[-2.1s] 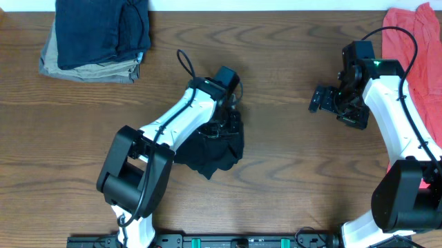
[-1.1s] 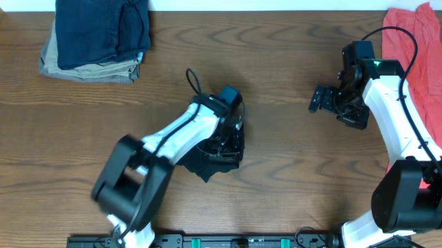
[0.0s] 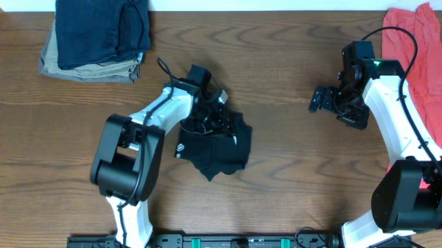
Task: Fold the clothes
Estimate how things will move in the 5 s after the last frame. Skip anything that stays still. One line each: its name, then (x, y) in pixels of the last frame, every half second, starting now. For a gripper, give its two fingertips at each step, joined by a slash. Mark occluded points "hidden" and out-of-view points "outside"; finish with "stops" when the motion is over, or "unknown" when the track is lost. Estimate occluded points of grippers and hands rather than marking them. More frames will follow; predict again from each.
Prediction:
black garment with white logo: (215, 143) (221, 146) (221, 146) (222, 147) (223, 148) (223, 148) (223, 148) (225, 147) (227, 147) (222, 136) (200, 88)
robot's left gripper: (231, 132)/(238, 131) (236, 133)/(242, 132) (228, 149)/(243, 148) (236, 166)/(250, 166) (227, 158)/(250, 159) (163, 130)/(188, 121) (174, 143)/(194, 136) (196, 141)/(211, 136) (203, 137)/(206, 137) (197, 131)/(198, 130) (177, 69)/(178, 69)

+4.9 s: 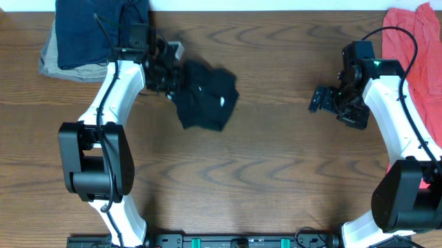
black garment with white logo: (205, 95) (180, 61) (143, 29) (132, 28) (121, 27) (110, 25) (102, 25) (102, 25) (100, 28) stops
robot's left gripper: (182, 77)/(183, 77) (158, 47)/(160, 47) (132, 15)/(134, 15) outside outside (72, 19)/(81, 15) (47, 27)/(68, 15) outside (74, 39)/(97, 27) outside (65, 89)/(103, 71)

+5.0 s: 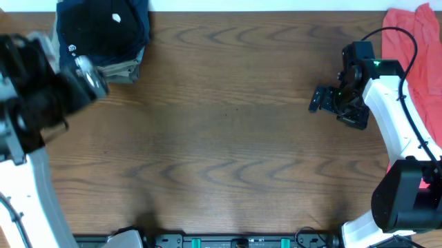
robot's left gripper: (67, 96)/(106, 78) (96, 173)/(135, 157) (95, 183)/(136, 168) (112, 158)/(152, 155) (130, 133)/(166, 140) (126, 131)/(162, 135) (121, 138)/(155, 136) stops
robot's right gripper: (313, 111)/(345, 124) (313, 111)/(345, 124) (313, 111)/(345, 124) (313, 111)/(345, 124) (313, 111)/(345, 124) (313, 111)/(345, 124) (313, 111)/(345, 124) (313, 111)/(345, 124) (313, 111)/(345, 124) (313, 110)/(346, 123) (330, 94)/(366, 108)

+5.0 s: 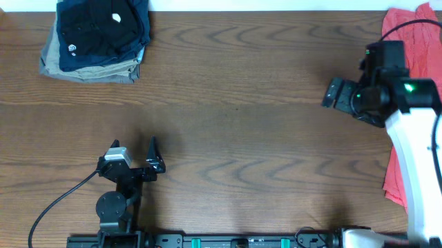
robot's right gripper: (328, 96)/(364, 110) (327, 109)/(359, 119) (318, 130)/(349, 130) (316, 137)/(349, 134) (314, 140)/(349, 137) (314, 141)/(352, 135) (317, 140)/(356, 135) stops

